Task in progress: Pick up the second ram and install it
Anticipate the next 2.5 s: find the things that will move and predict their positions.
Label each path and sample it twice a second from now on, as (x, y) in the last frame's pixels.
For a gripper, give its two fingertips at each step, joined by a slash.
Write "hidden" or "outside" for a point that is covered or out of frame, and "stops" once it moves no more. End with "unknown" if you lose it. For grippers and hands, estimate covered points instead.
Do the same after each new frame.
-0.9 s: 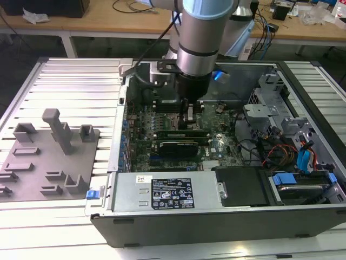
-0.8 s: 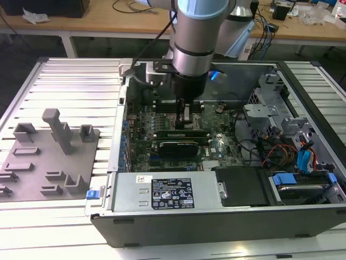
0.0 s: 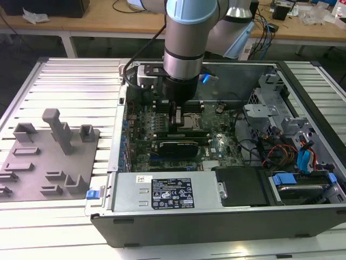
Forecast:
black robot gripper: (172, 132)/(172, 129) (176, 130)/(176, 127) (179, 128)/(179, 125) (181, 125)/(181, 122) (182, 121)/(182, 118) (183, 117)/(183, 113)

